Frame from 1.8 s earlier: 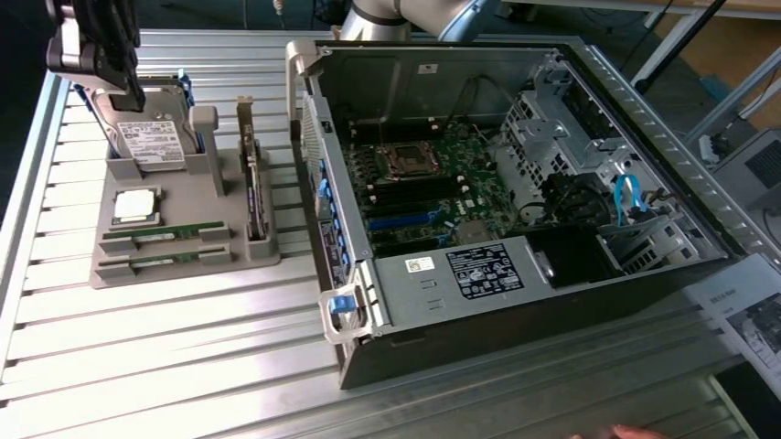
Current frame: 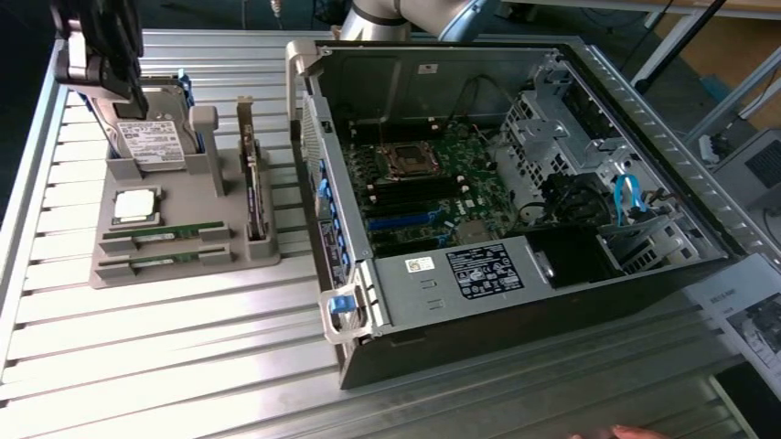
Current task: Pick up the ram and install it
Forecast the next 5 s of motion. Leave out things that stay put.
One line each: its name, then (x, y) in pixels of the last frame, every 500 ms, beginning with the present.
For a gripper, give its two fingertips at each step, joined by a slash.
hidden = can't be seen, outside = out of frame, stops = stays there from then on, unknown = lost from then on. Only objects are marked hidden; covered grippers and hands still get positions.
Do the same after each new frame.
black robot gripper: (132, 118)/(134, 112) (134, 123)/(137, 117) (137, 129)/(139, 123) (139, 134)/(142, 128) (142, 139)/(144, 133) (142, 140)/(145, 134) (143, 142)/(145, 136) (144, 143)/(146, 137) (144, 145)/(146, 139) stops

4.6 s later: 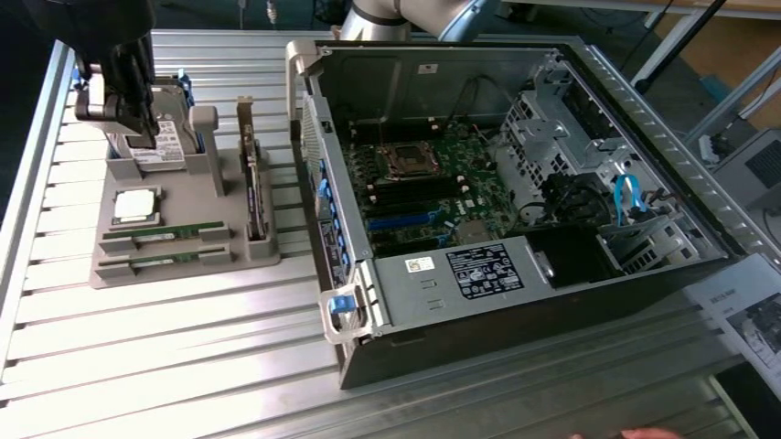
black robot gripper: (143, 149)/(145, 143) (143, 150)/(145, 144) (143, 152)/(145, 146) (142, 159)/(144, 152) (142, 164)/(143, 158) (141, 168)/(142, 162) (140, 171)/(142, 165) (140, 171)/(142, 165) (142, 174)/(143, 168) (145, 180)/(146, 174) (148, 185)/(149, 179)

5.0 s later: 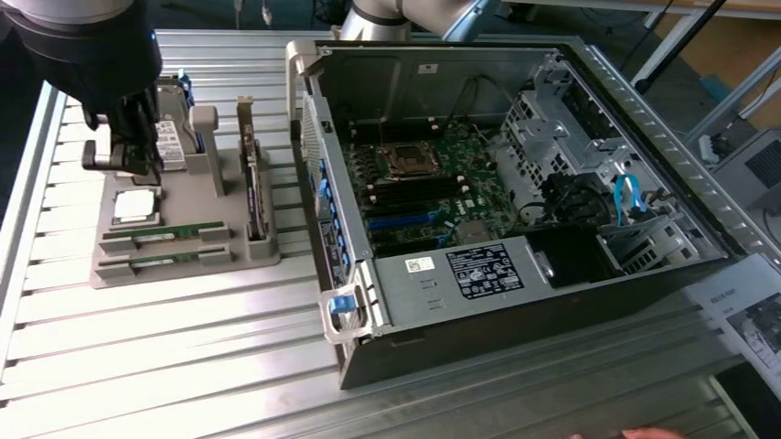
black robot gripper: (148, 185)/(149, 179) (150, 192)/(152, 186) (152, 197)/(153, 191) (155, 202)/(156, 196) (158, 207)/(159, 201) (159, 211)/(160, 205) (160, 216)/(162, 209) (162, 220)/(163, 213) (163, 225)/(164, 217) stops

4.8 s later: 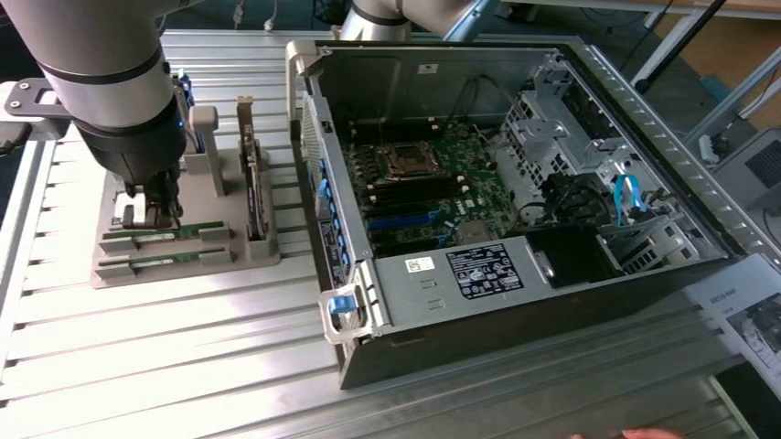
black robot gripper: (166, 228)/(167, 221) (166, 233)/(167, 225) (166, 237)/(168, 230) (167, 241)/(168, 234) (168, 243)/(169, 236) (169, 245)/(170, 237) (169, 247)/(170, 240) (170, 249)/(171, 242) stops

